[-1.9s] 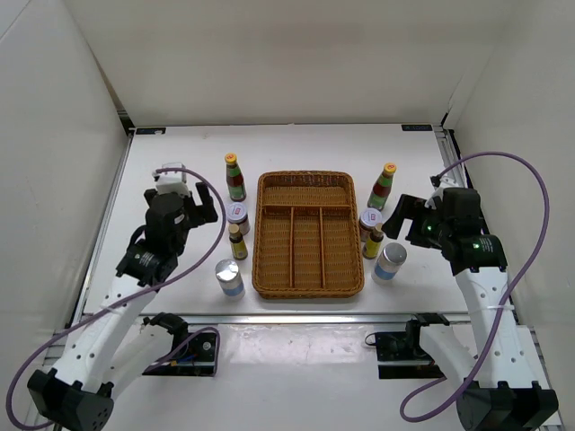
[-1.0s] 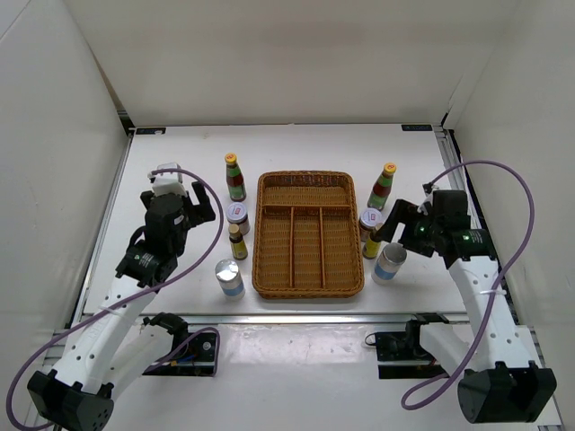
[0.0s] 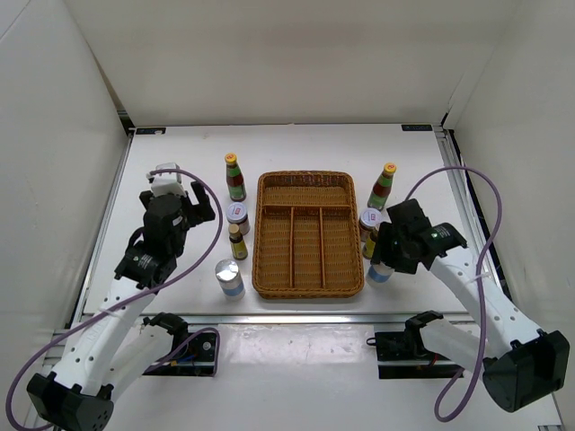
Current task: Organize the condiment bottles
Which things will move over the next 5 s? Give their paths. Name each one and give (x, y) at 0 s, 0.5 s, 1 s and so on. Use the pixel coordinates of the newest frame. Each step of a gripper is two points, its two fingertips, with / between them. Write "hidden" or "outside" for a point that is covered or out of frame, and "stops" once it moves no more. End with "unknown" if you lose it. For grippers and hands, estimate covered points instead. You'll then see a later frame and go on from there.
silver-lidded shaker with blue label: (381, 267) (362, 247) (344, 227) (335, 223) (335, 222) (335, 222) (335, 222) (336, 222) hidden hidden (336, 222)
silver-lidded shaker with blue label: (230, 279) (230, 279) (230, 279) (230, 279) (230, 279) (230, 279) (229, 280) (249, 258) (318, 245) (340, 247) (343, 247)
robot's left gripper: (174, 202)/(206, 196) (172, 201)/(205, 195) (173, 201)/(205, 195) (172, 202)/(204, 196) (198, 211)/(227, 211) (217, 266)/(247, 265) (216, 278)/(241, 276) (235, 252)/(259, 253) (320, 232)/(343, 240) (331, 240)/(352, 248) (327, 222)/(359, 231)
robot's right gripper: (373, 261)/(394, 268) (378, 237)/(401, 242) (333, 214)/(354, 213) (323, 214)/(354, 211) (327, 191)/(361, 188) (341, 208)/(376, 206) (343, 214)/(379, 212) (356, 213)/(393, 212) (378, 212)/(417, 213) (395, 219)/(435, 221) (390, 230)/(429, 233)

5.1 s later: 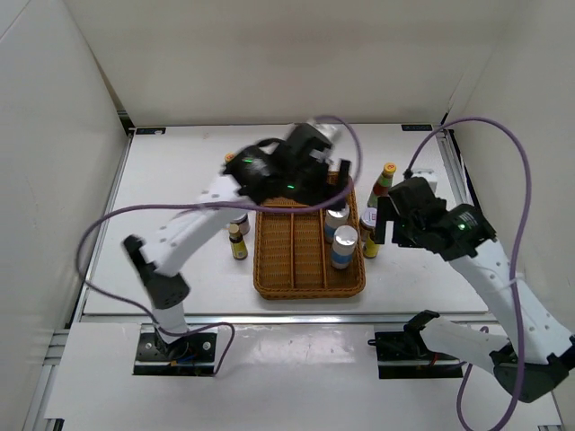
small yellow-label bottle: (373, 242) (373, 241) (373, 240) (381, 232) (340, 201) (310, 213) (306, 221) stops
small yellow-label bottle: (237, 242) (237, 242) (237, 242) (237, 242) (237, 242) (237, 242) (237, 242) (237, 242) (238, 241) (250, 226) (294, 234)
robot's left gripper: (311, 197)/(344, 205) (204, 204)/(239, 206) (176, 219)/(211, 218) (176, 217)/(210, 215) (177, 219)/(211, 217) (178, 222)/(212, 220) (185, 223)/(218, 221) (213, 226)/(242, 228) (226, 233)/(240, 233) (232, 218)/(243, 219) (287, 215)/(297, 219)
robot's right gripper: (382, 234)/(420, 236) (363, 232)/(394, 234) (374, 230)/(385, 232) (383, 221)/(393, 222) (345, 176)/(356, 175) (308, 204)/(317, 200) (299, 209)/(316, 203) (303, 183)/(336, 176) (323, 189)/(358, 182) (336, 189)/(373, 183) (357, 187)/(396, 183)

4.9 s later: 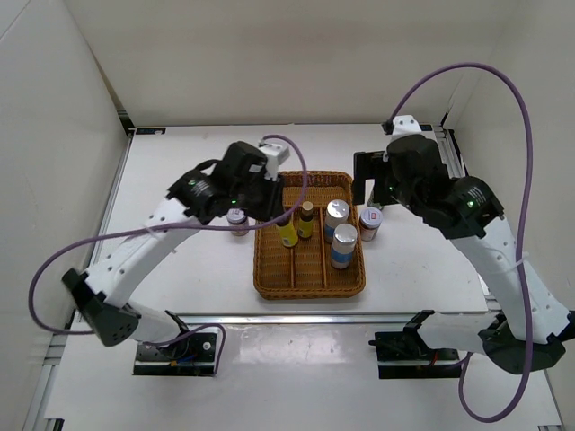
small yellow-label bottle: (286, 230) (310, 240) stops
short jar with white lid: (369, 224) (369, 224) (369, 224) (369, 224) (369, 224) (369, 224) (369, 224) (372, 218) (380, 203) (371, 188) (316, 197)
robot's left gripper: (274, 212)/(284, 215) (309, 224)/(318, 228) (304, 223)/(325, 232) (285, 193)/(317, 204) (176, 207)/(212, 207) (150, 227)/(186, 222) stops
robot's right gripper: (354, 186)/(392, 181) (371, 189)/(412, 186) (375, 190)/(416, 186) (372, 209)/(410, 209) (372, 201)/(405, 209) (363, 204)/(393, 211) (361, 215)/(387, 220) (361, 211)/(381, 215) (371, 221)/(392, 223) (367, 159)/(392, 160) (301, 177)/(323, 173)

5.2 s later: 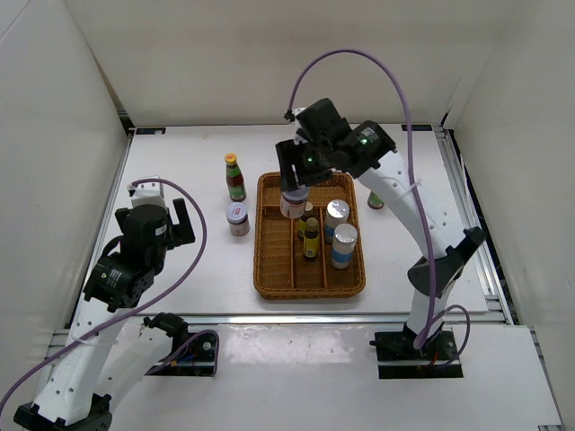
short jar with white lid: (294, 201) (284, 210) (278, 218) (274, 223) (274, 223) (274, 223) (274, 223) hidden hidden hidden (274, 223)
short jar with white lid: (238, 219) (238, 219) (238, 219) (238, 219) (238, 219) (237, 218) (243, 221) (271, 241) (272, 245) stops
robot's left gripper: (149, 227)/(185, 221) (148, 227)/(184, 221) (149, 227)/(185, 222) (180, 222)/(213, 219) (217, 209)/(245, 209) (229, 218)/(250, 218) (231, 202)/(254, 204) (262, 234)/(283, 242) (263, 239)/(284, 246) (261, 214)/(290, 223) (185, 204)/(218, 205)
robot's right gripper: (283, 187)/(304, 181) (265, 203)/(284, 196) (261, 214)/(280, 210) (254, 193)/(285, 188) (295, 169)/(330, 165) (345, 174)/(384, 170) (363, 178)/(404, 174) (371, 176)/(413, 173) (377, 176)/(420, 173) (369, 174)/(411, 171) (379, 151)/(408, 156)

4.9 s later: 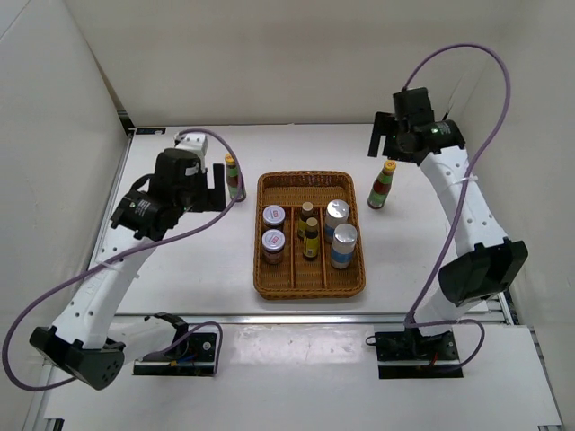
red sauce bottle with yellow cap: (381, 187) (381, 187) (382, 188) (376, 180) (352, 163) (328, 180) (328, 179) (328, 178) (332, 170) (339, 185) (338, 186)
robot's left gripper: (189, 195)/(224, 197) (170, 219)/(204, 217) (172, 219)/(205, 217) (172, 219)/(205, 217) (172, 219)/(206, 217) (172, 219)/(206, 217) (172, 219)/(206, 217) (172, 220)/(206, 218) (172, 220)/(206, 218) (172, 220)/(206, 218) (178, 216)/(211, 215)
robot's right gripper: (375, 153)/(407, 157) (377, 161)/(397, 167) (383, 165)/(393, 168) (383, 151)/(394, 153) (343, 139)/(355, 139) (320, 152)/(330, 150) (321, 149)/(332, 148) (323, 149)/(334, 148) (328, 147)/(338, 146) (334, 162)/(344, 161) (325, 160)/(354, 158)

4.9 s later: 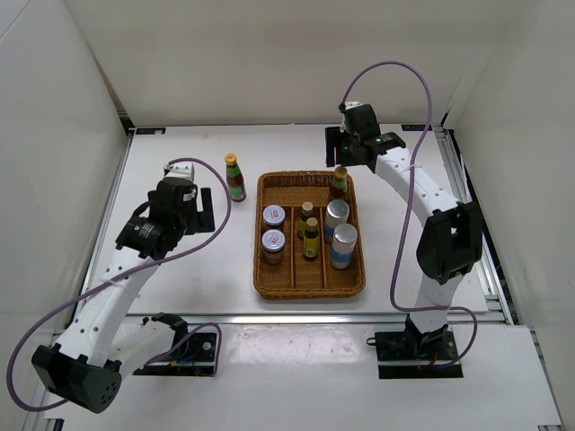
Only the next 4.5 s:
red sauce bottle with yellow cap: (234, 178) (234, 178) (234, 178) (234, 178) (235, 174) (273, 160) (285, 185) (284, 191) (282, 195) (281, 197)
robot's left gripper: (174, 220)/(207, 218) (194, 189)/(227, 187) (211, 180)/(240, 178) (219, 167)/(240, 165) (225, 165)/(236, 164) (261, 144)/(273, 146) (277, 166)/(290, 169) (270, 129)/(300, 136) (177, 157)/(216, 160) (143, 211)/(182, 211)
robot's right gripper: (328, 161)/(349, 159) (331, 138)/(362, 137) (341, 137)/(375, 135) (351, 142)/(386, 138) (352, 152)/(386, 147) (359, 160)/(394, 156) (366, 170)/(402, 165) (374, 176)/(411, 173) (372, 201)/(407, 197) (382, 208)/(419, 204)

